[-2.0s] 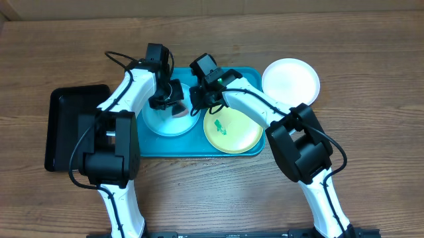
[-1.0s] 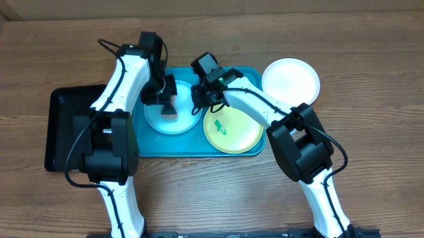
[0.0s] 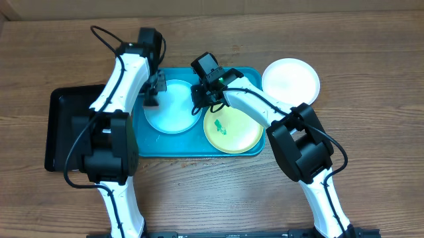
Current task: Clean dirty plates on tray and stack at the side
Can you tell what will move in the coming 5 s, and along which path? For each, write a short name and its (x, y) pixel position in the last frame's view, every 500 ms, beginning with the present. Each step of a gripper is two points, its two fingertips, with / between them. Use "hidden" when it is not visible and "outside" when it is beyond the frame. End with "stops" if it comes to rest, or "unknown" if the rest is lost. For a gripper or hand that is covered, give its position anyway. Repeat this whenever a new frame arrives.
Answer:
light blue plate: (173, 106) (173, 106) (172, 106) (170, 108) (176, 101) (168, 50) (175, 42) (181, 44) (186, 46) (242, 52) (271, 66)
pink and green sponge: (151, 99) (161, 102) (166, 105) (150, 104) (117, 101) (84, 118) (79, 122) stops
robot's left gripper: (149, 92)/(149, 92) (170, 96)/(170, 95) (160, 97)/(160, 97) (138, 101)/(138, 101) (108, 86)/(108, 86) (72, 119)/(72, 119) (72, 118)/(72, 118) (74, 117)/(75, 117) stops
robot's right gripper: (203, 99)/(203, 99) (203, 99)/(203, 99) (203, 98)/(203, 98) (197, 100)/(197, 100) (204, 92)/(204, 92) (197, 42)/(197, 42) (192, 35)/(192, 35) (195, 58)/(195, 58) (211, 52)/(211, 52) (265, 53)/(265, 53) (329, 65)/(329, 65)

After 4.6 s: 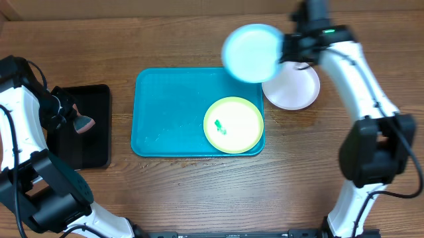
light blue plate: (253, 53) (276, 69) (293, 82) stops
yellow plate: (233, 125) (233, 125) (233, 125) (233, 125) (233, 125) (233, 125) (233, 125) (230, 125) (226, 125) (223, 126) (214, 119)
robot's right gripper: (288, 54)/(288, 54) (329, 71)/(329, 71) (320, 78)/(332, 82) (270, 85)/(286, 84) (233, 106)/(250, 96) (245, 108)/(259, 98) (246, 108)/(259, 100) (248, 112)/(258, 106) (244, 109)/(246, 108) (243, 117)/(252, 114) (244, 113)/(244, 113)

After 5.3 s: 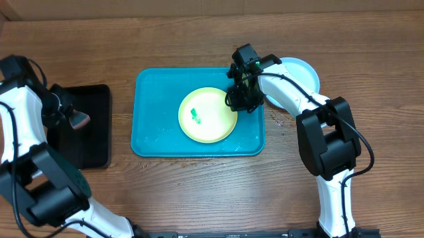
yellow plate: (208, 115) (207, 115) (207, 115) (207, 114) (207, 114) (207, 114) (207, 113) (204, 110) (191, 112) stops
pink and green sponge: (77, 117) (87, 128) (87, 130) (88, 133) (88, 135) (88, 133) (89, 135) (90, 117) (151, 95) (183, 99) (189, 108)
robot's left gripper: (70, 111)/(70, 111) (80, 125)/(83, 122) (66, 131)/(83, 110) (79, 135)/(88, 123) (76, 130)/(84, 121) (76, 132)/(86, 121) (83, 131)/(84, 131) (86, 114)/(86, 114) (153, 93)/(153, 93) (190, 94)/(190, 94) (191, 106)/(191, 106)
robot's right gripper: (236, 109)/(236, 109) (235, 109)/(235, 109) (235, 108)/(235, 108) (235, 108)/(235, 108) (235, 108)/(235, 108) (234, 107)/(235, 107) (235, 108)/(235, 108) (232, 103)/(232, 103) (220, 105)/(220, 105) (219, 105)/(220, 105) (223, 104)/(223, 104)

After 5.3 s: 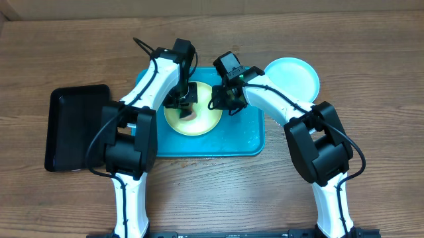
yellow plate: (193, 108) (193, 108) (193, 108) (195, 107) (196, 107) (196, 106) (194, 106) (192, 106) (193, 107) (196, 104) (202, 99)
pink and green sponge: (187, 112) (195, 110) (198, 109) (194, 109) (191, 109) (186, 110) (180, 113) (174, 116) (129, 108) (103, 111) (91, 123)
robot's left gripper: (181, 107)/(181, 107) (181, 101)/(181, 101) (200, 109)/(200, 109) (164, 107)/(164, 107) (186, 100)/(186, 100) (199, 108)/(199, 108) (207, 110)/(208, 110) (168, 113)/(168, 113) (129, 92)/(129, 92) (82, 115)/(82, 115) (75, 126)/(91, 112)

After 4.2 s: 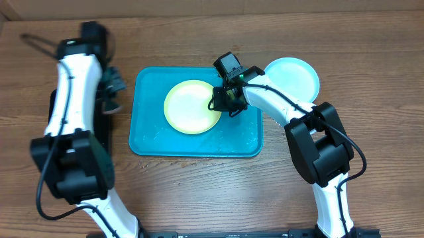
yellow plate: (193, 107) (198, 102) (204, 97) (201, 81) (199, 75) (217, 74) (249, 76) (282, 78) (294, 80) (292, 82) (291, 83)
pink and green sponge: (111, 104) (98, 116) (86, 127) (81, 132) stops
robot's left gripper: (103, 99)/(104, 99) (73, 128)/(85, 118) (69, 114)/(87, 97) (66, 115)/(90, 92) stops
robot's right gripper: (224, 107)/(224, 107) (223, 106)/(224, 106) (230, 101)/(230, 101) (223, 60)/(223, 60) (212, 52)/(212, 52) (242, 54)/(242, 54) (272, 59)/(272, 59) (333, 78)/(333, 78) (315, 87)/(323, 91) (305, 93)/(336, 105) (262, 125)/(296, 125)

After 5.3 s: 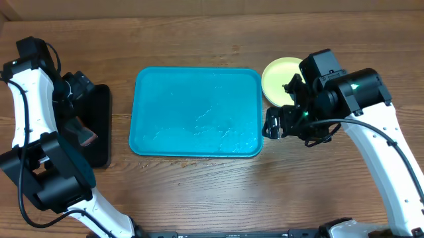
robot's left gripper: (65, 114)/(90, 92) (65, 114)/(90, 92) (66, 114)/(91, 91) (66, 114)/(91, 91) (66, 114)/(91, 91) (66, 114)/(91, 91) (66, 114)/(91, 91) (68, 120)/(93, 98) (87, 121)/(117, 105) (103, 142)/(135, 133) (114, 139)/(148, 137)
robot's right gripper: (264, 134)/(298, 135) (275, 101)/(308, 102) (283, 138)/(314, 126) (287, 142)/(318, 130) (303, 135)/(337, 133) stops

